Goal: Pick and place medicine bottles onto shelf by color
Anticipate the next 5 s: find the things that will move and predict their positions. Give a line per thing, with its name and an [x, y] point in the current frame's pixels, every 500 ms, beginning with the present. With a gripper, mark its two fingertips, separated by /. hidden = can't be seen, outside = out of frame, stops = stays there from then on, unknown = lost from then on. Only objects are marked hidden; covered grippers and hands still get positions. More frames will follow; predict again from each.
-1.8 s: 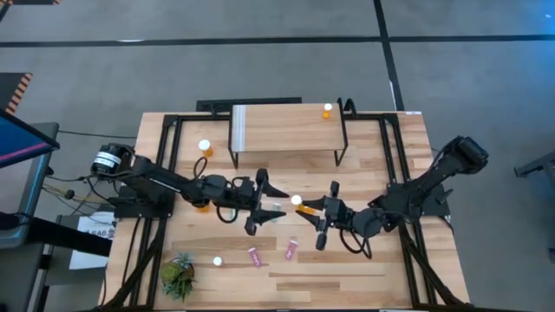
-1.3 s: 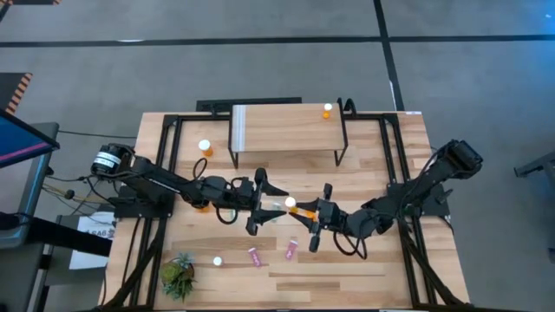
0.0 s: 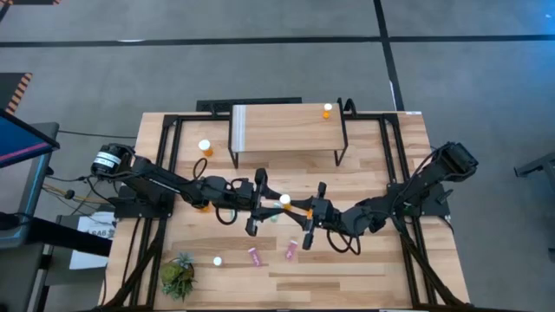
robot's right gripper: [283, 208]/[286, 201] [283, 209]/[286, 202] [282, 213]/[287, 199] [290, 215]/[295, 200] [291, 206]/[295, 191] [287, 202]/[289, 187] [288, 203]/[290, 188] [284, 207]/[285, 191] stops

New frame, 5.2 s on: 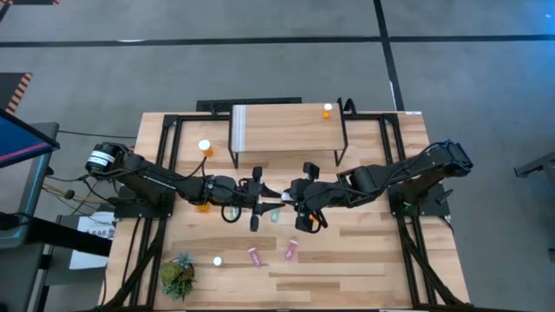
small orange pill bottle: [284, 198] [285, 197] [292, 179] [309, 148] [328, 122] [332, 122] [330, 123] stops
robot's left gripper: [285, 199]/[284, 205] [283, 194]/[283, 205] [270, 181]/[273, 196] stops
robot's right gripper: [283, 199]/[285, 192] [284, 198]/[285, 191] [290, 184]/[292, 177] [304, 139]/[308, 133] [329, 125]/[333, 120] [331, 120]/[336, 116] [324, 121]/[329, 116] [323, 121]/[328, 116] [323, 121]/[329, 116] stops

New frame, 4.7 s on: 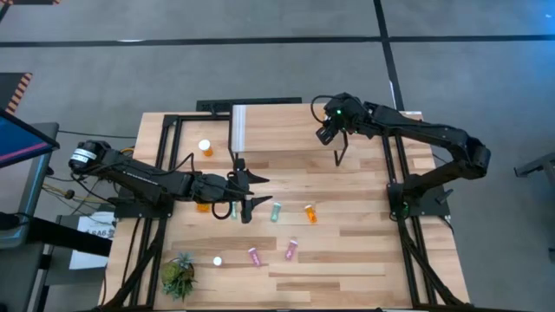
small orange pill bottle: [310, 213] [310, 213] [310, 213] [310, 213] [310, 213] [310, 213] [310, 213] [309, 214] [308, 214] [306, 205] [296, 201]
robot's left gripper: [269, 181]/[272, 196] [269, 181]/[272, 196] [268, 183]/[271, 197] [269, 182]/[272, 197] [269, 183]/[271, 197] [268, 183]/[271, 197] [268, 182]/[271, 197] [268, 182]/[271, 197] [269, 183]/[271, 198] [273, 197]/[272, 214] [280, 201]/[278, 218]
robot's right gripper: [322, 122]/[330, 115] [319, 115]/[328, 107] [326, 138]/[335, 127] [317, 202]/[324, 191] [308, 218]/[315, 208] [307, 218]/[314, 208] [308, 217]/[315, 208] [308, 220]/[315, 212] [310, 217]/[313, 214] [304, 209]/[308, 203] [295, 209]/[297, 202]

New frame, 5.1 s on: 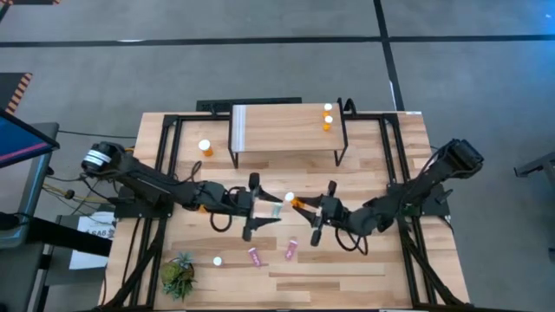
small orange pill bottle: [294, 201] [287, 203] [282, 204] [280, 204] [280, 203] [279, 202] stops
robot's left gripper: [284, 201]/[282, 217] [285, 194]/[284, 210] [285, 194]/[284, 211] [285, 198]/[284, 207] [285, 200]/[285, 206] [281, 198]/[281, 204] stops
robot's right gripper: [293, 206]/[295, 200] [288, 209]/[289, 201] [280, 210]/[282, 203] [280, 210]/[282, 203] [281, 213]/[283, 202] [288, 213]/[291, 200] [277, 206]/[281, 191] [273, 204]/[276, 190] stops

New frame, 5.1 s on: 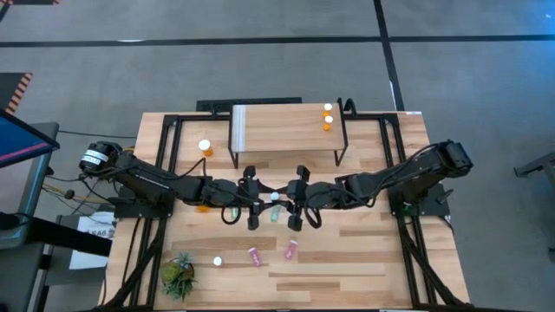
small orange pill bottle: [277, 198] [279, 191] [285, 180] [308, 155] [327, 135] [329, 132] [328, 138] stops
robot's left gripper: [278, 192]/[279, 203] [273, 187]/[276, 202] stops
robot's right gripper: [273, 200]/[275, 192] [274, 196]/[276, 188] [279, 181]/[282, 173] [306, 154]/[310, 148] [323, 134]/[328, 129] [324, 130]/[329, 126] [322, 139]/[327, 134] [326, 131]/[331, 127] stops

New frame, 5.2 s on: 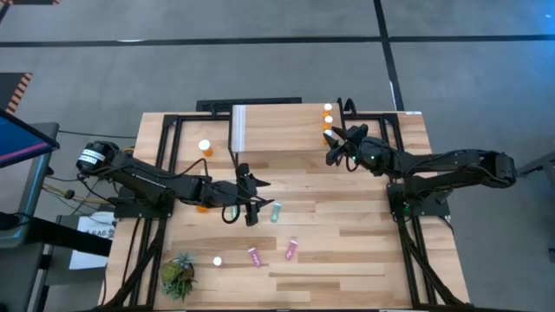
robot's left gripper: [270, 185]/[273, 200] [270, 185]/[273, 200] [268, 186]/[271, 200] [265, 193]/[267, 207] [247, 187]/[254, 198] [252, 185]/[258, 197] [261, 187]/[265, 200] stops
robot's right gripper: [323, 133]/[331, 127] [322, 134]/[331, 126] [336, 151]/[344, 142] [321, 200]/[325, 189] [315, 196]/[320, 186] [314, 197]/[319, 187] [314, 210]/[316, 200] [318, 220]/[319, 211] [313, 230]/[312, 223] [310, 233]/[308, 226] [308, 242]/[306, 235]

